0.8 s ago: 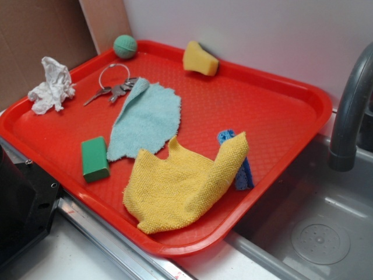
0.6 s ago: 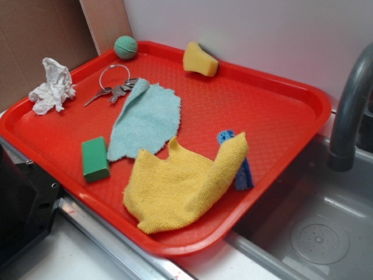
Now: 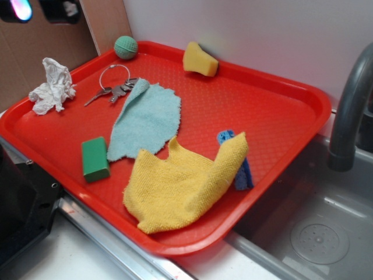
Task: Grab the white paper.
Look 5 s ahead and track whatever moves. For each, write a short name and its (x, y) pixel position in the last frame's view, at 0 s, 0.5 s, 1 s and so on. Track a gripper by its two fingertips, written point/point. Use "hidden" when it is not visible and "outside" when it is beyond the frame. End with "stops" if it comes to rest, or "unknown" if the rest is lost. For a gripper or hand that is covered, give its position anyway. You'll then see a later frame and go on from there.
robot's right gripper: (31, 22)/(69, 23) (33, 63)/(77, 55) (11, 108)/(54, 98) (13, 115)/(45, 110) (18, 121)/(32, 120) (57, 69)/(69, 70) (33, 41)/(58, 42) (11, 45)/(57, 44) (22, 70)/(64, 58) (44, 93)/(79, 79) (54, 96)/(70, 90)

